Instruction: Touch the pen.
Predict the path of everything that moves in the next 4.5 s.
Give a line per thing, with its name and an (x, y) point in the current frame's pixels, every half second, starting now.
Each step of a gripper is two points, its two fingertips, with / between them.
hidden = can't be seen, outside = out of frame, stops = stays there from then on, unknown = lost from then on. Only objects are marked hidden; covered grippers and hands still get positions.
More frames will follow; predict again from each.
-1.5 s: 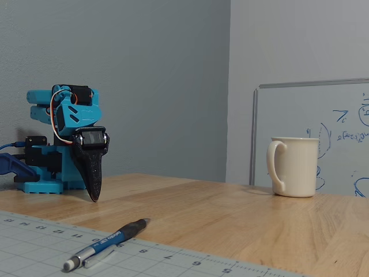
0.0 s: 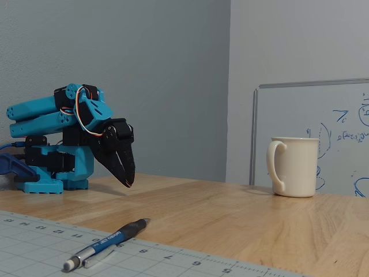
gripper: (131, 186)/(131, 185) (131, 186)/(131, 185) (131, 186)/(131, 185) (162, 161)/(162, 161) (182, 147)/(183, 147) (172, 161)/(172, 161) (149, 192)/(149, 192) (140, 222)/(140, 222) stops

